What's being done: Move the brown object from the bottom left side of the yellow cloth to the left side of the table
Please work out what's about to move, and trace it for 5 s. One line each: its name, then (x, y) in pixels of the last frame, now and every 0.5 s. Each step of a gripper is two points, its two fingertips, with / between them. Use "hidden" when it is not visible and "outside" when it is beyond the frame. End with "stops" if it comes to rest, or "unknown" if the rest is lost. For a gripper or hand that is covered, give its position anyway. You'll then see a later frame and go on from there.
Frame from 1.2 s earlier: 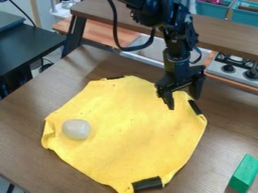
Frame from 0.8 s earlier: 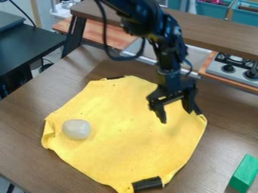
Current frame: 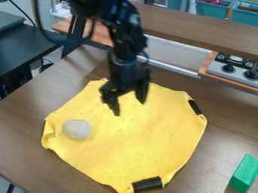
pale beige potato-shaped object: (76, 129) (76, 129) (76, 129) (76, 129) (77, 129) (78, 128) (80, 126) (83, 124) (101, 117) (143, 113) (190, 114)
black robot gripper: (117, 115)/(143, 103) (80, 127)/(106, 112) (69, 135)/(92, 116) (70, 132)/(88, 111) (73, 134)/(90, 113) (78, 138)/(94, 118) (81, 138)/(95, 119) (85, 136)/(99, 118) (101, 131)/(117, 113) (143, 127)/(158, 110) (189, 127)/(204, 112)

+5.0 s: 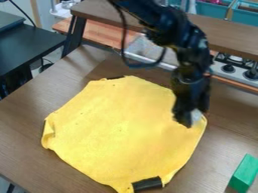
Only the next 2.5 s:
pale beige potato-shaped object: (190, 114) (213, 126) (214, 129) (215, 132) stops
black robot gripper: (189, 127)/(204, 112) (211, 139)/(227, 125) (212, 142)/(228, 127) (212, 145)/(229, 129) (203, 123)/(221, 103) (180, 104)/(199, 86)

